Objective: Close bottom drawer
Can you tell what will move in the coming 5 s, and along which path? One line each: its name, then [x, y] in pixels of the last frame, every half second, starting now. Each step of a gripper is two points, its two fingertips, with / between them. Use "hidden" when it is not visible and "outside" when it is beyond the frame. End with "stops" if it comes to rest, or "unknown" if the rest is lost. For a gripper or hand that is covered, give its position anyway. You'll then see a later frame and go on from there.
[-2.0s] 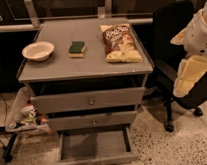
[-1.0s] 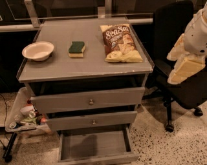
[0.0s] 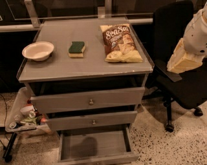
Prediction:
robot gripper: [169, 71]/[168, 67] [161, 92]/[160, 89] [150, 119]/[149, 116] [146, 139]/[145, 137] [147, 142]/[146, 139] [142, 153]/[141, 152] [137, 164]/[136, 164] [136, 164]/[135, 164] [132, 164]/[131, 164] [129, 164]/[128, 164] [128, 164]/[126, 164]

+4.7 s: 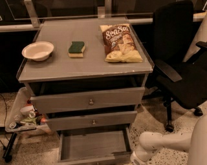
robot gripper: [128, 164]/[127, 164] [127, 164]/[126, 164] [127, 164]/[125, 164] [123, 164]/[122, 164] [121, 164]/[119, 162] [120, 164]/[119, 162] [120, 163]/[119, 160] [120, 161]/[118, 159] [118, 162]/[118, 157] [116, 164]/[117, 155] [114, 164]/[116, 152]

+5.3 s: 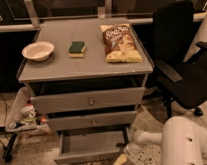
gray wooden drawer: [95, 142] [95, 142] [95, 142] [95, 142] [95, 140] [95, 138] [95, 137] [95, 137] [95, 137] [95, 135] [94, 132]
robot gripper: [114, 164]/[116, 151] [116, 164]/[117, 155] [119, 162]/[118, 159] [120, 159]/[119, 157] [119, 156]/[118, 153] [118, 152]/[117, 150] [116, 150]/[115, 148] [117, 150]/[116, 148] [117, 150]/[116, 148] [111, 156]/[114, 144] [111, 157]/[114, 141]

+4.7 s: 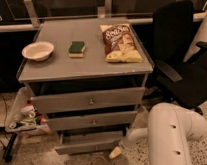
gray wooden drawer: [94, 133] [94, 132] [94, 131] [94, 131] [94, 131] [94, 130] [94, 129] [94, 129] [94, 127] [94, 125] [94, 125]
robot gripper: [110, 157]/[114, 141] [111, 156]/[114, 142] [114, 153]/[114, 145] [116, 150]/[115, 146] [116, 146]/[115, 144] [116, 143]/[115, 141] [116, 142]/[115, 139] [116, 142]/[115, 139] [112, 145]/[114, 136] [109, 148]/[113, 133] [111, 146]/[114, 136]

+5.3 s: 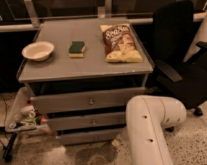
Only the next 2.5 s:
robot gripper: [113, 144]/[114, 138] [115, 141]/[114, 138] [116, 137]/[115, 134] [115, 137]/[114, 134] [114, 136]/[113, 134] [113, 136]/[112, 134]

